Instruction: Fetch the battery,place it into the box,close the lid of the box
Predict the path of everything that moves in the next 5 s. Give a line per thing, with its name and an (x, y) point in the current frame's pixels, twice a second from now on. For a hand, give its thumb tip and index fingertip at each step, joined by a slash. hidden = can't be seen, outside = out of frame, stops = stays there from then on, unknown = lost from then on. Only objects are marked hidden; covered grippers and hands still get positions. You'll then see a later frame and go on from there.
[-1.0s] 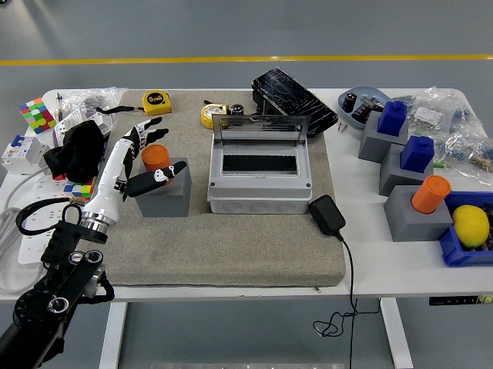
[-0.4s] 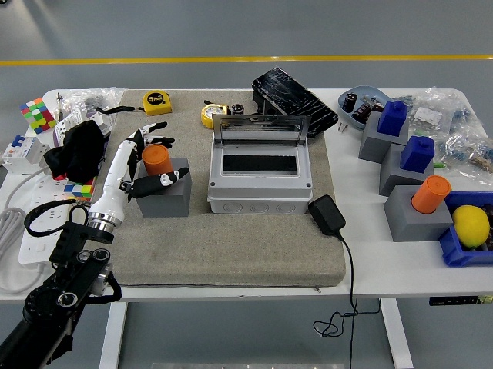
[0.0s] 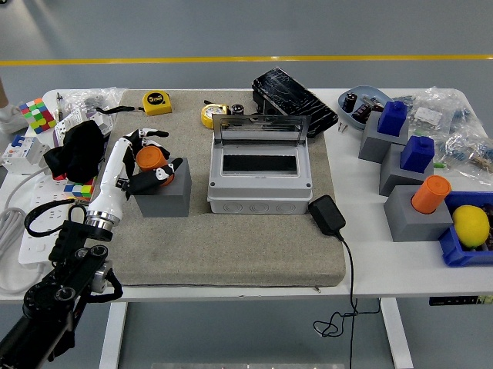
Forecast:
orange cylindrical battery: (156, 165) (153, 167) (161, 162) (228, 154) (270, 158) (259, 159) (253, 161) (255, 164) (269, 168) stops
white and black robot hand: (181, 161)/(168, 135) (173, 151)/(166, 147) (184, 144)/(176, 148) (253, 158)/(250, 144) (298, 174)/(297, 141) (282, 174)/(290, 145) (277, 177)/(297, 148) (282, 189)/(307, 137) (300, 169)/(313, 104) (269, 141)/(267, 87) (287, 171)/(279, 125)
human hand on the left: outside outside (6, 51)/(4, 62) (83, 69)/(79, 78) (97, 75)/(91, 84) (121, 73)/(117, 84) (123, 75)/(119, 86) (129, 78)/(125, 88) (97, 77)/(95, 85) (127, 60)/(123, 65) (147, 52)/(144, 57)
human hand on the right: outside outside outside outside (217, 12)/(225, 21) (250, 28)/(254, 34) (250, 29)/(254, 34) (251, 29)/(255, 34) (263, 35)/(271, 47) (238, 113)/(250, 130) (241, 112)/(253, 123)

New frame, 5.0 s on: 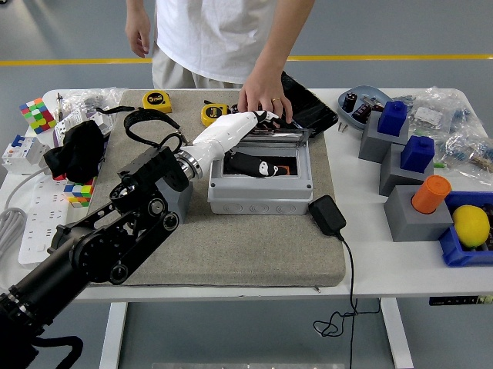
tinted transparent box lid: (261, 136) (261, 159) stops
white and black robot hand: (287, 171)/(279, 125) (285, 198)/(280, 157) (280, 163)/(270, 115) (182, 129)/(173, 95) (136, 133)/(133, 106) (124, 136)/(122, 109) (130, 136)/(128, 108) (130, 135)/(129, 108) (127, 130)/(125, 108) (129, 131)/(126, 108) (133, 131)/(131, 108)
human hand on the left: (147, 52)/(144, 57) (113, 45)/(112, 55) outside outside outside outside outside outside outside outside outside
human hand on the right: (241, 112)/(253, 123) (239, 121)/(252, 136) (64, 52)/(69, 64) outside outside outside outside outside outside outside outside

